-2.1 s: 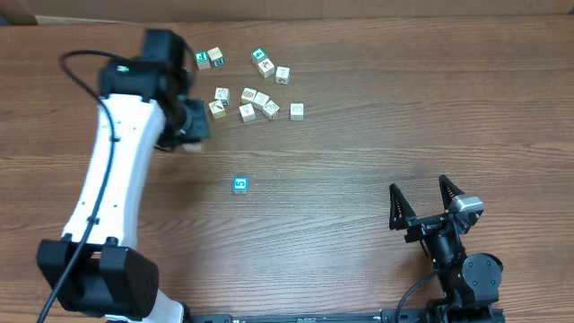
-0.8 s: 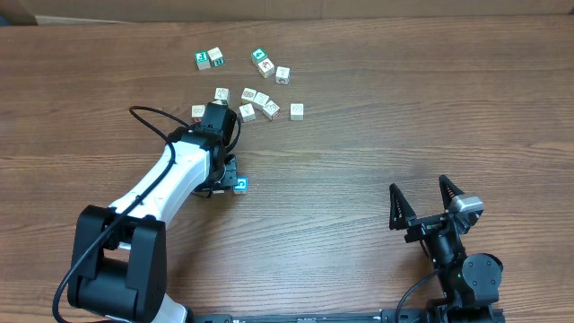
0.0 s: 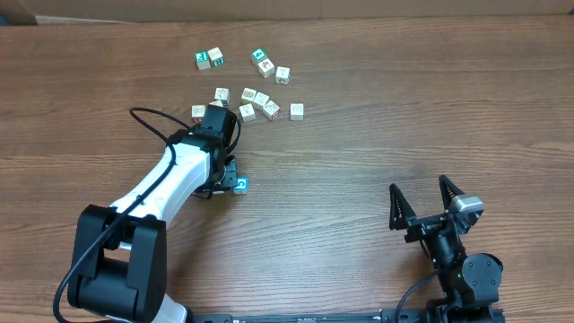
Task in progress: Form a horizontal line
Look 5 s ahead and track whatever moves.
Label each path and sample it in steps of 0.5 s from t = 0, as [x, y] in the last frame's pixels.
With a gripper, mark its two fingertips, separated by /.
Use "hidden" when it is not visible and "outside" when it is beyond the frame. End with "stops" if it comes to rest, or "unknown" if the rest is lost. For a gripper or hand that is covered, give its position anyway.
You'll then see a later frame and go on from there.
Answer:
robot's left gripper: [210, 183]/[220, 182] [209, 183]/[220, 182] [209, 183]/[221, 182] [209, 183]/[221, 182] [207, 184]/[223, 182] [208, 173]/[228, 171] [199, 164]/[200, 164] [204, 170]/[204, 170] [212, 178]/[212, 178] [213, 177]/[213, 177] [203, 166]/[203, 166]

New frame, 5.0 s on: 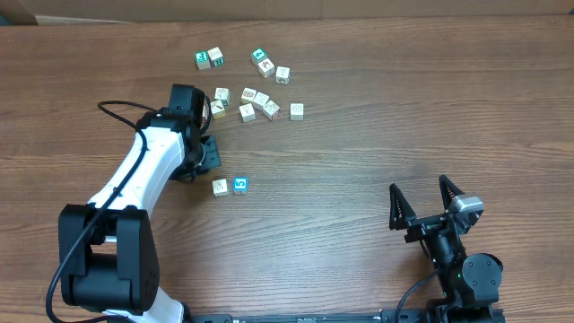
robot's left gripper: [202, 168]/[202, 168] [190, 186]/[190, 186] [189, 190]/[190, 190] [191, 189]/[191, 189] [191, 191]/[191, 191] [189, 191]/[189, 191] [189, 193]/[189, 193] [201, 192]/[201, 191] [211, 186]/[211, 186] [212, 184]/[212, 184] [216, 184]/[216, 184]

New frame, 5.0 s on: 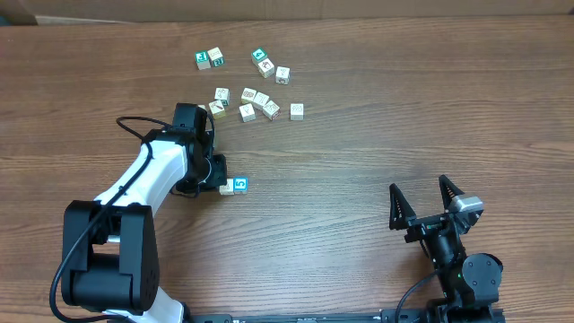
robot's left gripper: [216, 184]/[216, 184] [216, 184]/[217, 184] [218, 184]/[218, 184] [215, 198]/[215, 198] [214, 204]/[215, 204] [224, 203]/[224, 203] [224, 208]/[224, 208] [209, 174]/[209, 174] [218, 159]/[218, 159] [224, 167]/[224, 167] [224, 172]/[224, 172]

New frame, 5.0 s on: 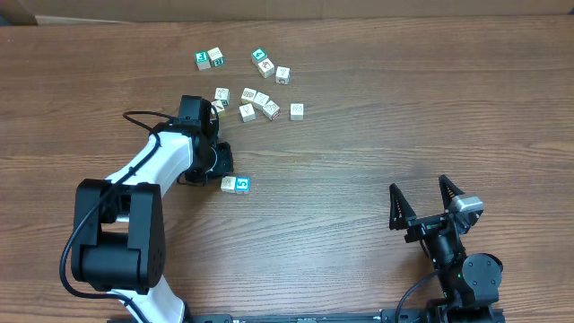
robot's left gripper: [224, 172]/[224, 172] [225, 174]/[225, 174] [222, 174]/[222, 174] [196, 118]/[196, 118] [199, 164]/[199, 164] [212, 176]/[212, 176] [221, 183]/[221, 183] [220, 175]/[220, 175] [202, 136]/[202, 136] [152, 129]/[191, 112] [152, 129]/[191, 112]

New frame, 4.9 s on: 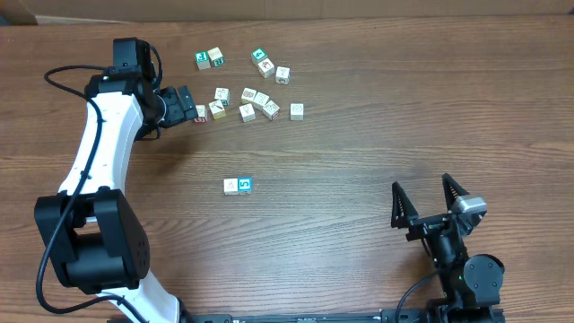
robot's right gripper: [398, 183]/[443, 175] [414, 174]/[463, 170] [422, 172]/[472, 168] [417, 177]/[461, 168] [438, 137]/[490, 133] [452, 7]/[517, 7] outside [287, 28]/[331, 22] [274, 62]/[295, 58] [268, 97]/[289, 92] [257, 115]/[283, 101]

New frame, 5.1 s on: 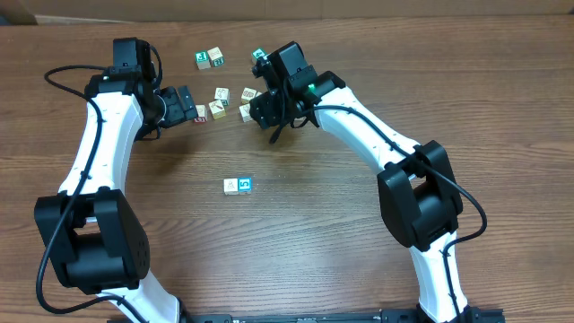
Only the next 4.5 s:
white block with red side: hidden [271, 110] hidden hidden hidden hidden [297, 147] [291, 183] [294, 189] [297, 191]
robot's right gripper: [256, 112]/[278, 100] [286, 97]/[308, 92] [264, 101]/[286, 89] [264, 116]/[280, 104] [267, 114]/[275, 108] [274, 102]/[280, 98] [294, 147]/[302, 146] [289, 182]/[296, 182] [291, 185]/[301, 185] [281, 182]/[310, 182]

